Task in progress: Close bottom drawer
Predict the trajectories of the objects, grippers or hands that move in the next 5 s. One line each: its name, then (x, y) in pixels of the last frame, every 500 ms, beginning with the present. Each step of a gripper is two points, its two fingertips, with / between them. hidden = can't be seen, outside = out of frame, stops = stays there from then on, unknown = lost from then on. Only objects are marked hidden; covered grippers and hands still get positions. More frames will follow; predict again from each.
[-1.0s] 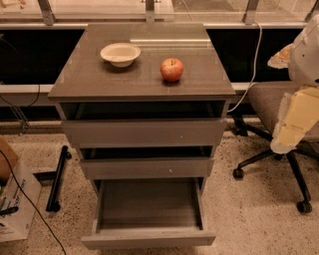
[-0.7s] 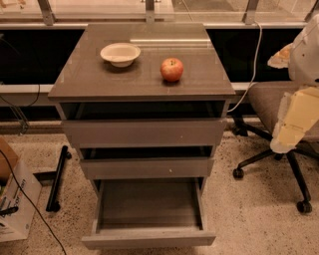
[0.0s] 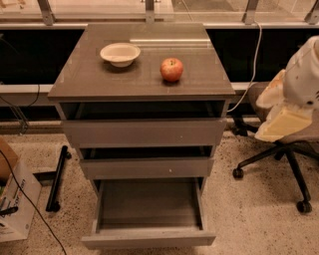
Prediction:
white gripper with yellow fingers: (258, 104)/(257, 137) (241, 144)/(241, 150) (232, 167)/(232, 172) (229, 182)/(228, 188) (227, 187)/(226, 193) (218, 196)/(216, 203) (210, 210)/(207, 218) (204, 223)/(202, 230) (197, 236)/(196, 241) (190, 241)/(189, 245) (183, 244)/(181, 248)

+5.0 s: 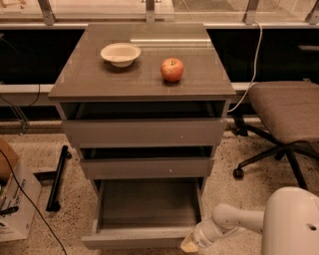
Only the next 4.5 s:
grey bottom drawer: (149, 213) (149, 209) (149, 203) (149, 198) (148, 191) (148, 186) (148, 185) (148, 183) (148, 180) (148, 180)
white gripper with yellow fingers: (183, 244)/(181, 248) (178, 241)/(178, 245) (175, 235)/(175, 239) (173, 225)/(173, 229) (172, 214)/(171, 219) (171, 209)/(169, 213) (170, 205)/(168, 209) (169, 201)/(168, 205) (169, 200)/(167, 204) (170, 196)/(166, 209)

